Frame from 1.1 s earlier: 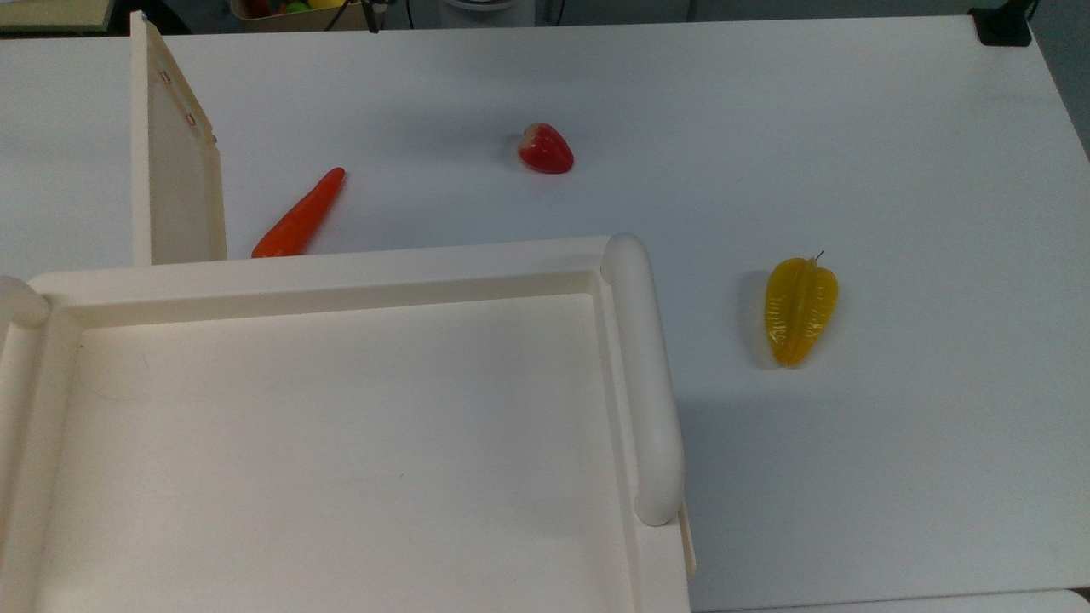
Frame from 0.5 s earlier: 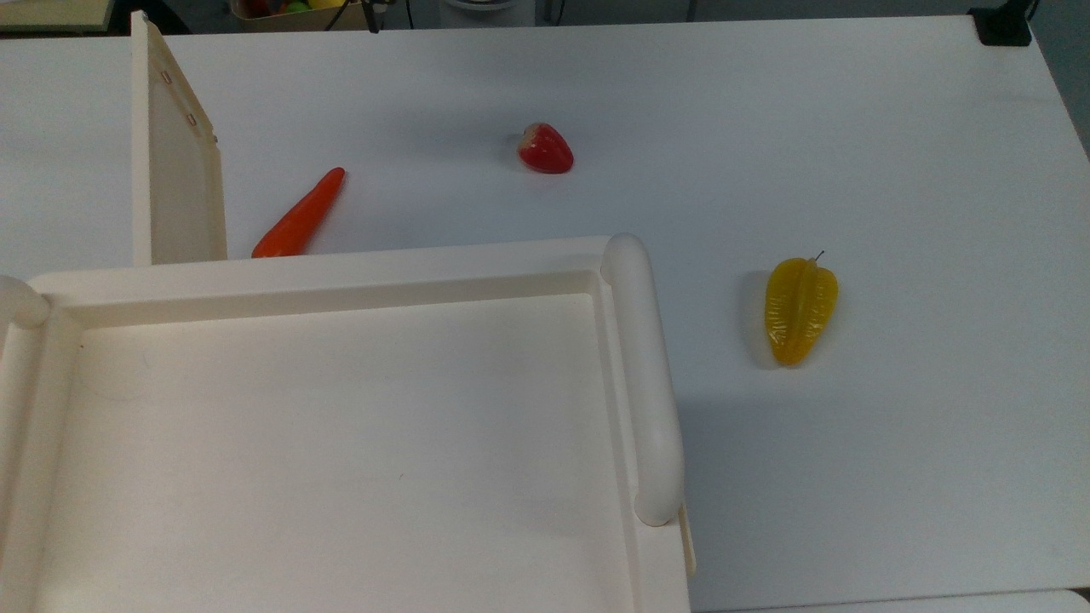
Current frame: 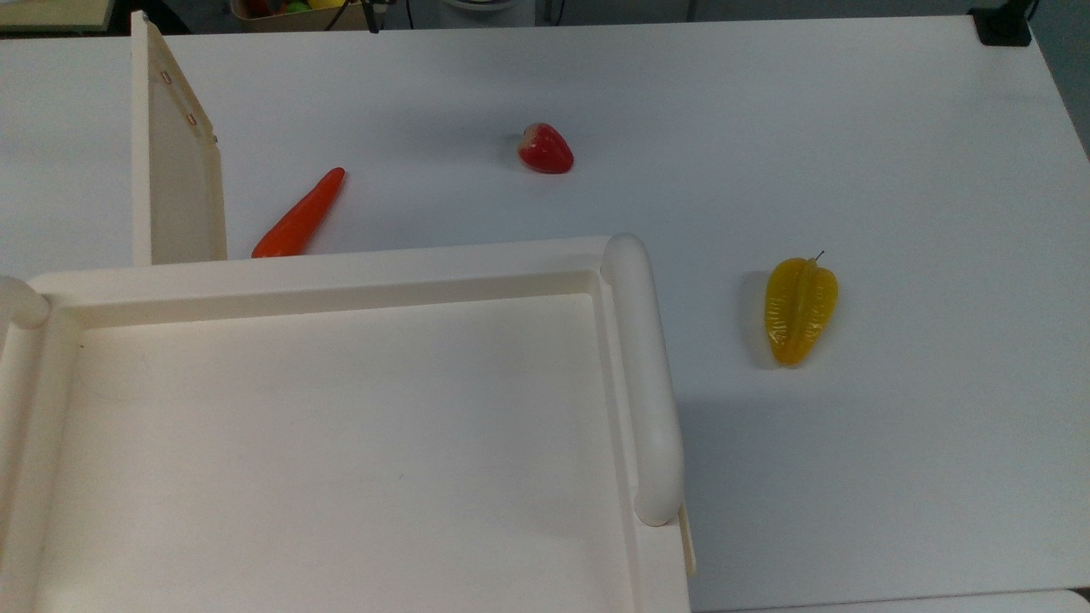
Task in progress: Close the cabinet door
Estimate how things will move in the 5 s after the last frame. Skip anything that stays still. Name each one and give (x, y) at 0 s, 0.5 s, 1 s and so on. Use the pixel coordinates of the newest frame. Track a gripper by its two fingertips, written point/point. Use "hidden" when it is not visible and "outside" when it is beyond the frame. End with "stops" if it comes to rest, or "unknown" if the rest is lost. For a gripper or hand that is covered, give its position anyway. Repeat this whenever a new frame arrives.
cream cabinet door: (181, 198) (181, 198) (181, 198) (181, 198) (181, 198) (181, 198) (181, 198) (181, 198) (195, 196) (229, 196) (269, 201)
black two-finger gripper: (278, 12)/(373, 32) (278, 12)/(374, 32) (294, 19)/(365, 33) (321, 35)/(339, 37) (311, 48)/(321, 47) (226, 40)/(235, 37) (141, 74)/(150, 71) (86, 123)/(96, 119) (122, 187)/(132, 184) (175, 204)/(185, 201) (239, 213)/(249, 209)

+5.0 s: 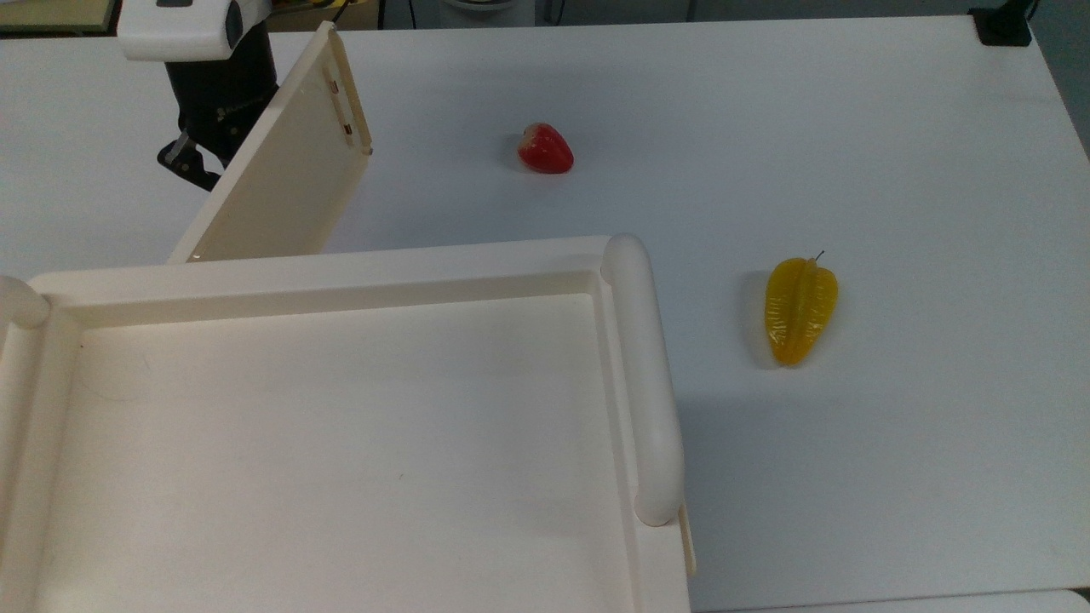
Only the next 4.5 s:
cream cabinet door: (269, 201) (299, 213) (335, 241) (362, 276) hidden hidden hidden hidden hidden hidden
black two-finger gripper: (238, 213)/(249, 209) (293, 213)/(303, 209) (356, 223)/(366, 220) (412, 246)/(422, 245) (426, 272)/(436, 270) (429, 279)/(439, 279) (434, 283)/(444, 283) (447, 210)/(457, 210) (387, 90)/(406, 90) (302, 45)/(387, 52)

